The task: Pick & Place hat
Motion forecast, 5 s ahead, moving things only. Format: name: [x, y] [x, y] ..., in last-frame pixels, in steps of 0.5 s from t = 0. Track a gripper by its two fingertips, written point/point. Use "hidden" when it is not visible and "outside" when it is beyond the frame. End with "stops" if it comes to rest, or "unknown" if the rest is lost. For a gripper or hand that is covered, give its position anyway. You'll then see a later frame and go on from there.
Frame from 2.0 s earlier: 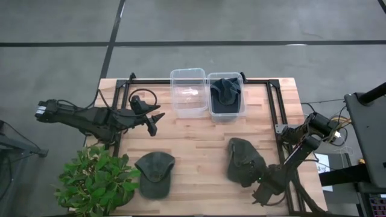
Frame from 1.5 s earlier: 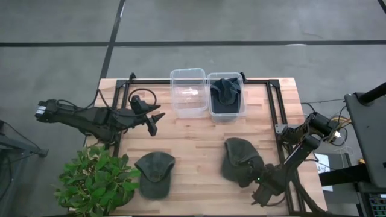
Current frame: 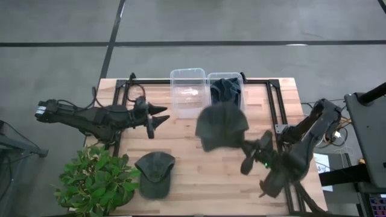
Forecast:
dark green baseball cap: [222, 126] [224, 77] [210, 77] [204, 78] [199, 75] [194, 68] [189, 62] [191, 66] [198, 77] [195, 86] [184, 91]
robot's left gripper: [167, 109]/[169, 115] [167, 101]/[168, 109] [183, 97]/[186, 105] [191, 90]/[195, 99] [192, 87]/[196, 94] [193, 88]/[193, 89] [186, 79]/[186, 79] [179, 72]/[179, 73] [187, 84]/[187, 84] [195, 101]/[195, 101] [184, 101]/[184, 101]
robot's right gripper: [237, 141]/[237, 141] [241, 97]/[241, 97] [231, 95]/[231, 95] [228, 96]/[228, 96] [224, 97]/[224, 97] [223, 97]/[223, 96] [226, 94]/[231, 90] [240, 100]/[247, 93] [247, 117]/[252, 110] [247, 122]/[252, 115] [247, 121]/[251, 113]

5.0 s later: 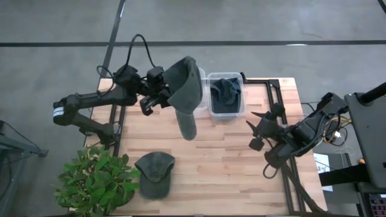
dark green baseball cap: [184, 91] [186, 89] [191, 85] [206, 80] [204, 77] [196, 74] [194, 76] [192, 77] [192, 81] [191, 84] [191, 86]
robot's left gripper: [184, 101]/[184, 101] [185, 99]/[185, 100] [190, 98]/[190, 98] [201, 91]/[201, 92] [198, 88]/[198, 88] [185, 81]/[185, 81] [184, 85]/[184, 85] [182, 83]/[182, 83] [181, 86]/[181, 86] [179, 91]/[179, 91] [179, 91]/[180, 91]
robot's right gripper: [247, 121]/[251, 113] [251, 114]/[256, 108] [261, 107]/[266, 101] [258, 119]/[259, 111] [262, 123]/[262, 115] [262, 122]/[262, 115] [266, 134]/[263, 127] [256, 137]/[254, 129] [251, 136]/[250, 129] stops

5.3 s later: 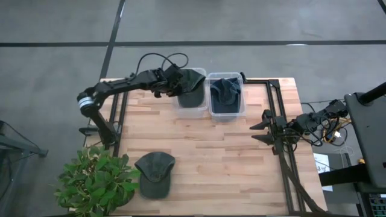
robot's left gripper: [180, 93]/[180, 93] [180, 94]/[181, 93] [178, 94]/[179, 93] [180, 91]/[181, 91] [179, 92]/[183, 91] [183, 87]/[187, 87] [189, 117]/[192, 120] [162, 135]/[167, 136] [140, 153]/[145, 154] [135, 165]/[141, 166] [137, 169]/[142, 169]

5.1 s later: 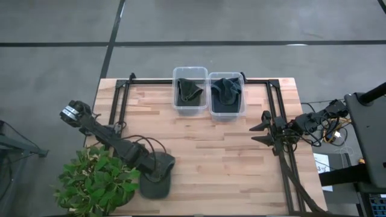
dark green baseball cap: [155, 175] [155, 175] [155, 175] [156, 175] [163, 170] [175, 156] [190, 141] [201, 132] [209, 123] [216, 108] [211, 102]
robot's left gripper: [136, 169]/[142, 169] [137, 176]/[142, 176] [138, 177]/[143, 177] [140, 177]/[143, 177] [147, 174]/[147, 174] [163, 158]/[163, 158] [175, 148]/[175, 148] [186, 138]/[186, 138] [190, 132]/[190, 132] [205, 114]/[205, 114] [204, 104]/[204, 104]

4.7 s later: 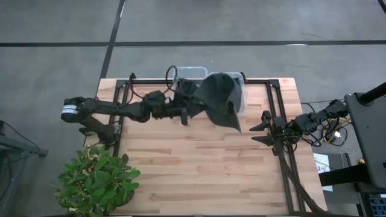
dark green baseball cap: [218, 100] [206, 103] [195, 118] [201, 82] [200, 63] [204, 76] [208, 88] [198, 85] [190, 82] [190, 85] [192, 88]
robot's left gripper: [207, 107]/[207, 107] [200, 106]/[200, 106] [193, 113]/[193, 113] [197, 87]/[197, 87] [193, 75]/[193, 75] [207, 99]/[207, 99] [197, 100]/[197, 100] [183, 82]/[183, 82] [176, 85]/[176, 85] [178, 89]/[178, 89] [178, 92]/[178, 92]

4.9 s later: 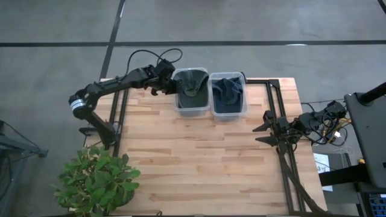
robot's left gripper: [178, 92]/[178, 92] [178, 92]/[179, 92] [177, 92]/[179, 92] [177, 83]/[182, 82] [181, 84]/[186, 84] [182, 86]/[188, 86] [181, 70]/[185, 72] [152, 77]/[155, 82] [156, 96]/[156, 101] [149, 107]/[149, 113] [148, 115]/[148, 120]
robot's right gripper: [256, 139]/[253, 132] [255, 139]/[253, 132] [255, 139]/[253, 132] [256, 139]/[253, 132] [255, 139]/[253, 132] [255, 138]/[253, 131] [255, 138]/[253, 131] [255, 138]/[253, 131] [257, 141]/[254, 134] [259, 140]/[255, 134] [265, 141]/[260, 134]

